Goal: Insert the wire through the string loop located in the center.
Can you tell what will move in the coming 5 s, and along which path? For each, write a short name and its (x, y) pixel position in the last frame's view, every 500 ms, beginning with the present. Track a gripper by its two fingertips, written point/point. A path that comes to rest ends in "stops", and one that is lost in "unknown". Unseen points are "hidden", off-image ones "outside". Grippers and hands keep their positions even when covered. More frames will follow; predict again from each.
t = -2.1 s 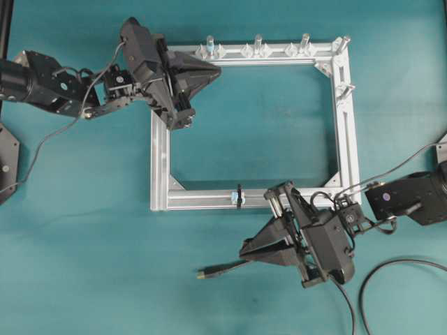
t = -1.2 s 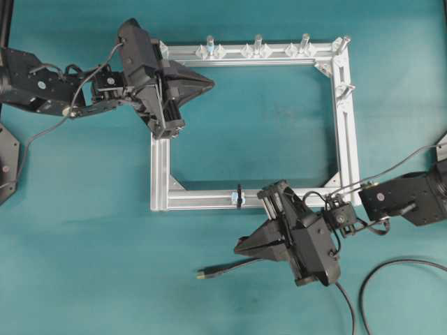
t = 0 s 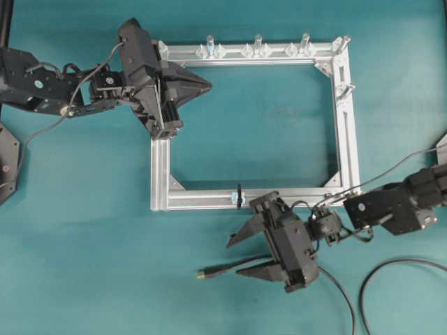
black USB cable: (331, 278) (331, 278) (331, 278) (330, 278) (329, 278) (330, 278) (337, 276) (348, 274) (356, 268) (365, 260) (372, 254)
robot's left gripper: (207, 85)/(209, 89) (202, 89)/(203, 93) (200, 90)/(201, 94) (199, 91)/(201, 95) (199, 91)/(201, 95) (198, 91)/(199, 95) (198, 91)/(199, 95) (198, 91)/(199, 95) (198, 91)/(199, 95) (197, 92)/(198, 96) (196, 95)/(197, 99)
robot's right gripper: (241, 281)/(228, 248) (241, 286)/(229, 254) (238, 286)/(227, 256) (234, 274)/(231, 267) (235, 271)/(233, 264) (235, 272)/(233, 265) (242, 269)/(240, 262) (257, 261)/(255, 253) (273, 250)/(271, 242) (287, 216)/(286, 208) (297, 203)/(296, 195)

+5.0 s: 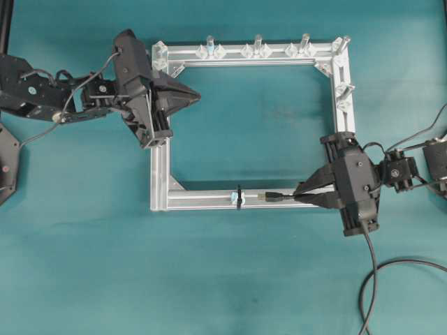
black USB cable: (372, 254) (372, 254) (372, 254) (372, 253) (364, 252) (355, 251) (341, 251) (338, 251) (334, 251) stops
robot's left gripper: (196, 96)/(197, 100) (197, 107)/(199, 111) (181, 147)/(181, 152) (177, 167)/(177, 172) (192, 170)/(192, 175) (192, 170)/(192, 175) (192, 170)/(192, 175) (192, 170)/(192, 175) (193, 170)/(193, 175) (208, 196)/(208, 201) (211, 206)/(210, 211)
robot's right gripper: (297, 203)/(296, 195) (297, 202)/(296, 195) (297, 202)/(296, 194) (297, 202)/(296, 194) (285, 204)/(284, 196) (271, 206)/(270, 198) (252, 203)/(251, 196) (243, 204)/(242, 197) stops

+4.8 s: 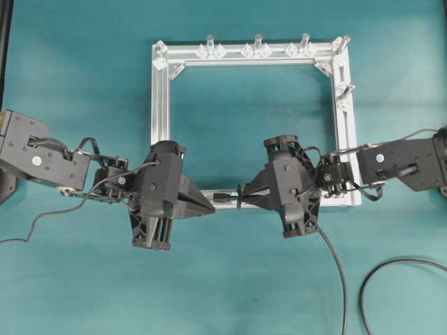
black USB cable: (333, 251) (333, 251) (333, 251) (333, 251) (333, 251) (332, 251) (331, 250) (330, 250) (328, 250) (311, 249) (289, 247)
robot's left gripper: (211, 208)/(211, 213) (223, 193)/(218, 228) (225, 187)/(219, 228) (232, 177)/(227, 217) (230, 182)/(227, 213) (229, 191)/(228, 204) (229, 191)/(227, 205) (229, 191)/(227, 204) (228, 191)/(226, 204) (206, 188)/(204, 201) (180, 185)/(178, 198)
robot's right gripper: (242, 204)/(241, 197) (242, 204)/(241, 197) (242, 204)/(241, 197) (242, 204)/(241, 197) (242, 204)/(241, 197) (242, 204)/(241, 196) (242, 204)/(241, 196) (243, 211)/(240, 189) (247, 212)/(244, 185) (274, 207)/(270, 180) (278, 206)/(274, 180)

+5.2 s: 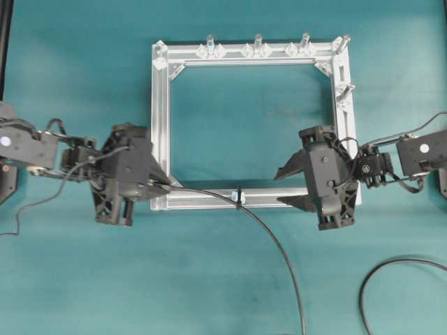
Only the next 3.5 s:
robot's left gripper: (167, 182)/(165, 195) (141, 178)/(140, 190) (136, 177)/(135, 189) (130, 180)/(129, 190) (133, 186)/(132, 196) (133, 186)/(132, 196) (135, 174)/(131, 209) (139, 172)/(135, 207)

